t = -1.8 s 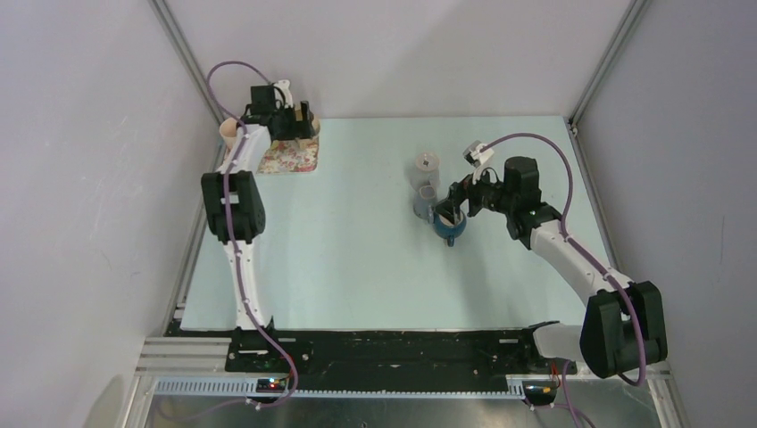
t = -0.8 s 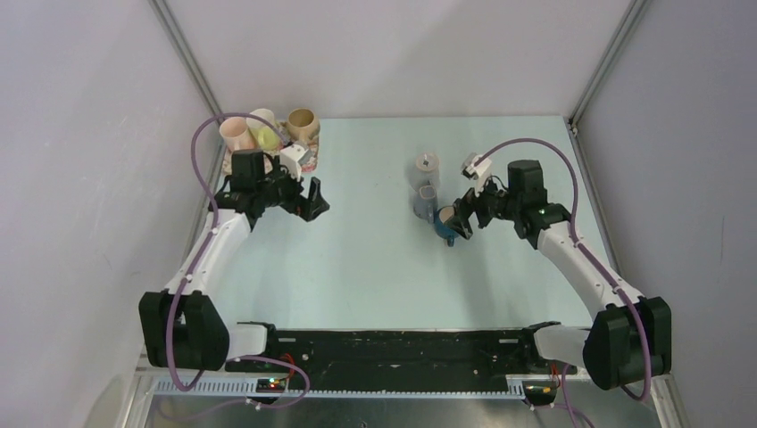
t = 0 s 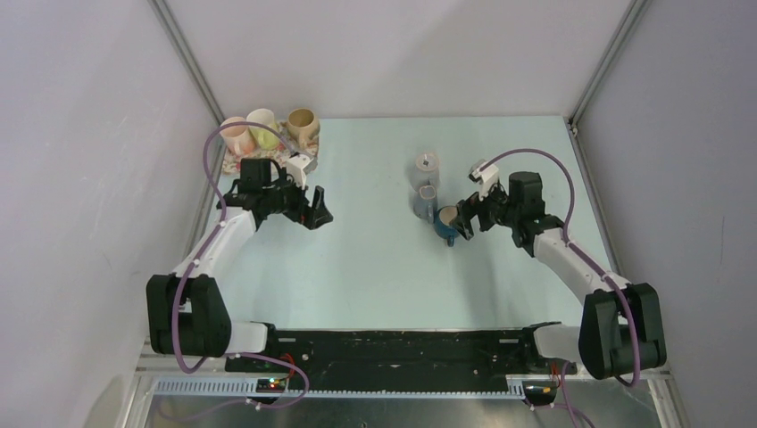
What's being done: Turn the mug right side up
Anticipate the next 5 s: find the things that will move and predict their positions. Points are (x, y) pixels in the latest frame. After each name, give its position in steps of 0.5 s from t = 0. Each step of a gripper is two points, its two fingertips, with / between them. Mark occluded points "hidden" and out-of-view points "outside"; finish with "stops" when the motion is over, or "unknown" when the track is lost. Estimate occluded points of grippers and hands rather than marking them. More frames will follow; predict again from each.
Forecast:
dark blue mug: (448, 223) (448, 223) (448, 223) (448, 223) (449, 221) (449, 215) (449, 211) (449, 207) stops
robot's left gripper: (310, 203)/(332, 217) (310, 203)/(332, 217) (310, 204)/(332, 218) (310, 205)/(332, 218) (310, 205)/(332, 218) (310, 205)/(332, 218) (310, 205)/(332, 218) (309, 185)/(331, 199) (346, 179)/(365, 200) (402, 195)/(416, 215) (420, 215)/(429, 232)
robot's right gripper: (450, 223)/(472, 204) (442, 225)/(466, 208) (438, 224)/(462, 208) (435, 226)/(460, 211) (436, 228)/(459, 212) (437, 225)/(460, 208) (435, 210)/(459, 191) (438, 207)/(461, 189) (443, 204)/(467, 187) (451, 199)/(473, 187) (447, 203)/(462, 191)

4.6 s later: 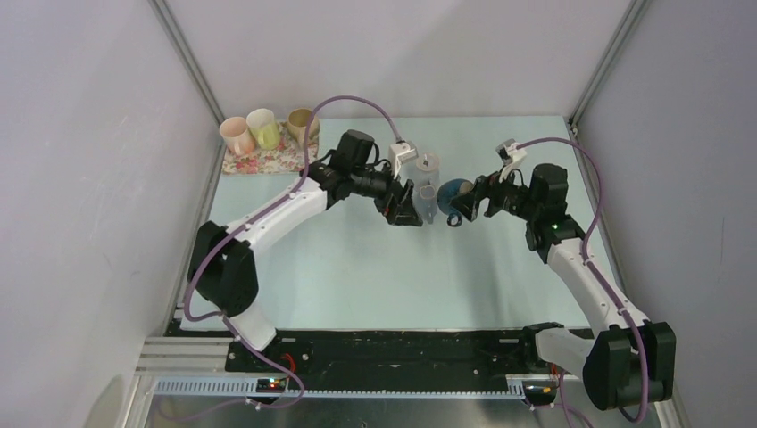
dark blue mug: (455, 197) (450, 203) (453, 188) (462, 182) (468, 180) (472, 180) (474, 180) (474, 182) (474, 182) (477, 181) (480, 179)
robot's left gripper: (410, 203)/(422, 222) (423, 219)/(431, 235) (428, 225)/(433, 239) (449, 200)/(452, 205) (462, 205)/(460, 207) (470, 210)/(464, 207) (472, 209)/(464, 208) (467, 206)/(460, 205) (461, 201)/(454, 200) (464, 207)/(457, 208) (471, 217)/(465, 219)
robot's right gripper: (449, 199)/(469, 187) (448, 204)/(461, 192) (452, 191)/(463, 178) (459, 185)/(473, 169) (465, 184)/(481, 167) (470, 181)/(485, 166) (475, 180)/(488, 166) (474, 185)/(487, 169) (473, 188)/(487, 170) (478, 186)/(491, 170) (481, 184)/(495, 168)

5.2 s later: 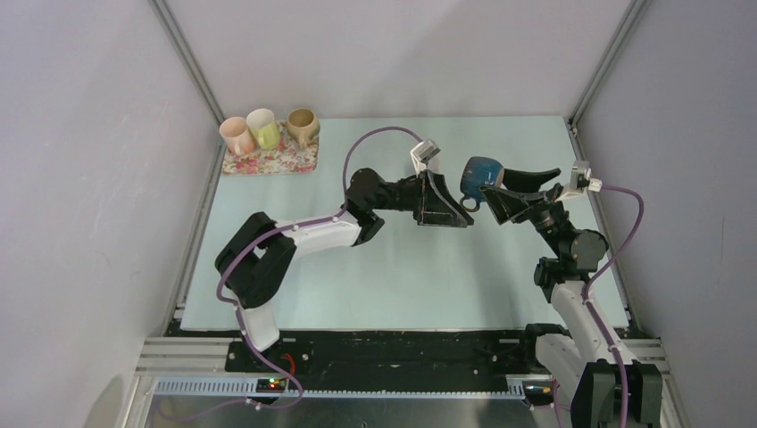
dark blue mug: (481, 179) (478, 179) (473, 181) (473, 181) (473, 181) (473, 181) (472, 183) (443, 171) (379, 143) (334, 145) (312, 162)
robot's left gripper: (474, 221)/(468, 222) (478, 221)/(472, 222) (478, 222)/(472, 222) (473, 221)/(472, 221) (473, 221)/(472, 220) (473, 221)/(472, 221) (468, 220)/(468, 219) (438, 196)/(439, 197) (373, 163)/(375, 163) (329, 168)/(331, 169) (305, 183)/(308, 183)

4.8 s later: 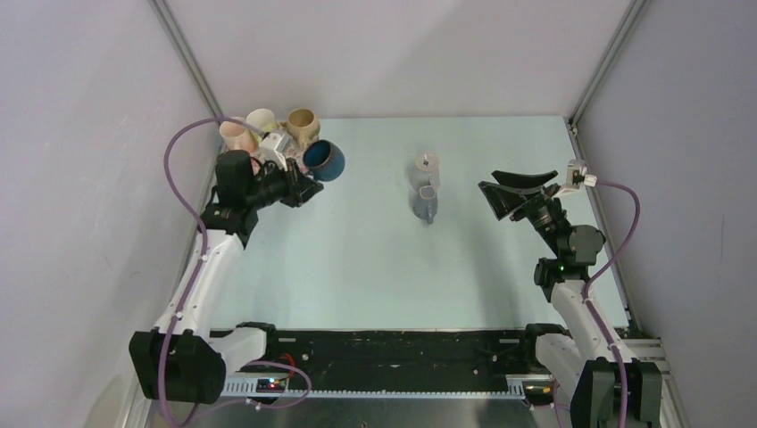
dark blue mug: (323, 161) (295, 164) (278, 164) (269, 159) (263, 159) (255, 160) (258, 161) (259, 162) (255, 164) (251, 164) (249, 162)
robot's left gripper: (318, 183)/(321, 184) (290, 186)/(293, 186) (273, 183)/(276, 184) (262, 176)/(265, 176) (257, 172)/(260, 172) (250, 174)/(254, 174) (254, 177)/(257, 178) (255, 179)/(259, 179) (252, 180)/(256, 180) (250, 180)/(253, 180) (244, 178)/(253, 176)

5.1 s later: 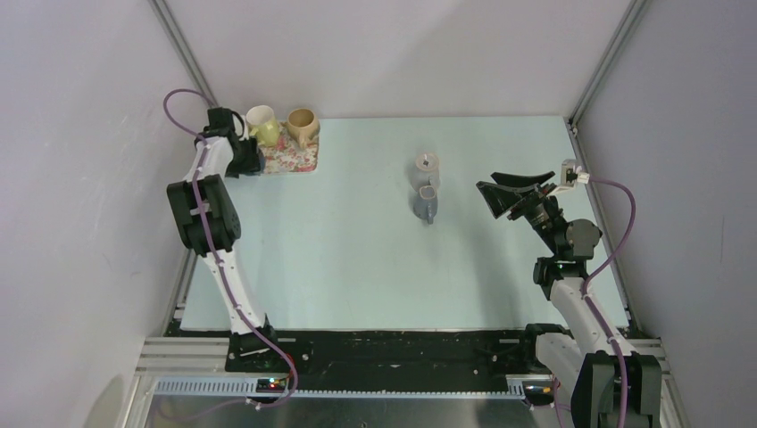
robot's left gripper: (239, 176)/(258, 173) (234, 176)/(260, 171) (238, 167)/(262, 158) (245, 174)/(268, 165) (250, 168)/(263, 162) (248, 164)/(259, 160) (238, 171)/(259, 163) (233, 173)/(264, 165) (240, 194)/(270, 194) (263, 157)/(290, 157) (268, 165)/(295, 164)
robot's right gripper: (480, 181)/(494, 172) (480, 181)/(494, 172) (481, 180)/(494, 172) (481, 180)/(494, 172) (481, 181)/(494, 173) (481, 180)/(495, 173) (482, 180)/(496, 172) (479, 170)/(497, 164) (439, 187)/(463, 176) (445, 188)/(470, 177) (448, 186)/(473, 175)

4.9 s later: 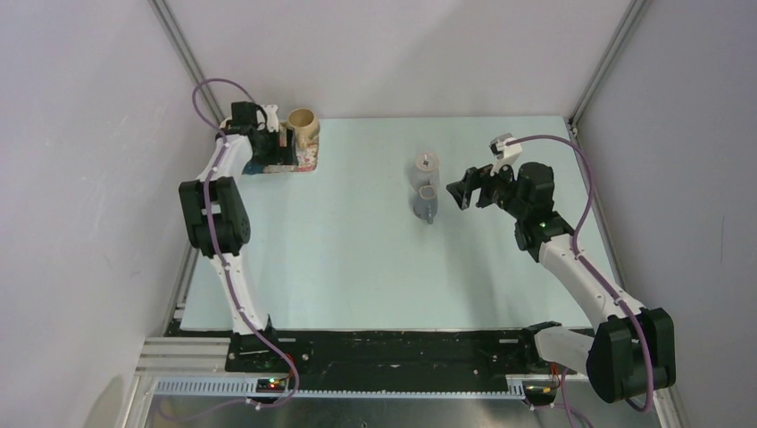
grey-blue mug: (426, 202) (426, 202) (426, 202) (426, 202) (426, 202) (424, 202) (420, 201) (409, 180) (421, 165) (439, 166) (439, 170)
robot's left gripper: (270, 163)/(297, 163) (245, 174)/(271, 167) (250, 176)/(275, 168) (255, 189)/(283, 188) (254, 220)/(284, 224) (253, 220)/(283, 225) (253, 220)/(283, 225) (261, 192)/(291, 200) (347, 152)/(365, 163) (402, 175)/(409, 183) (426, 172)/(420, 175)
robot's right gripper: (448, 186)/(473, 175) (447, 187)/(472, 176) (446, 188)/(471, 177) (436, 195)/(460, 184) (419, 196)/(442, 187) (415, 202)/(437, 195) (412, 198)/(431, 192) (402, 182)/(421, 173) (421, 161)/(435, 156) (442, 162)/(448, 161) (444, 165)/(445, 163)

